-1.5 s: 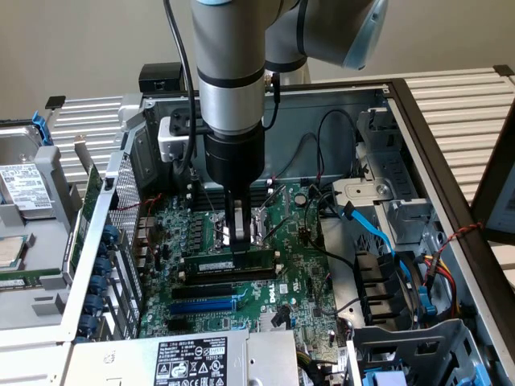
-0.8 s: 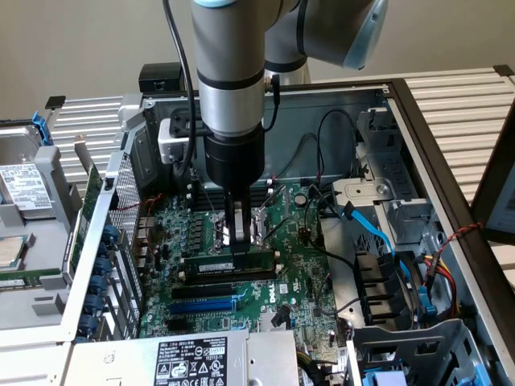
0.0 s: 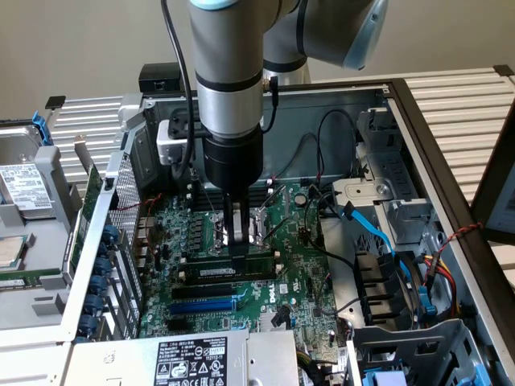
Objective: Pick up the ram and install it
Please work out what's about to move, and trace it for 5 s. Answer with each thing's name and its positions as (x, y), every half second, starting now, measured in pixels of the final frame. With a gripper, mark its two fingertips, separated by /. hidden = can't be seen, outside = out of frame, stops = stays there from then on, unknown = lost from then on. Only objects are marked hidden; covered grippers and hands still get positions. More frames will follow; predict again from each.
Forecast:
black two-finger gripper: (239, 272)/(238, 261) (238, 268)/(238, 256) (238, 264)/(237, 251) (237, 261)/(236, 248) (235, 259)/(234, 247) (233, 257)/(232, 247) (231, 255)/(231, 246) (230, 255)/(230, 248) (230, 256)/(230, 250) (231, 257)/(230, 252) (231, 258)/(230, 254)

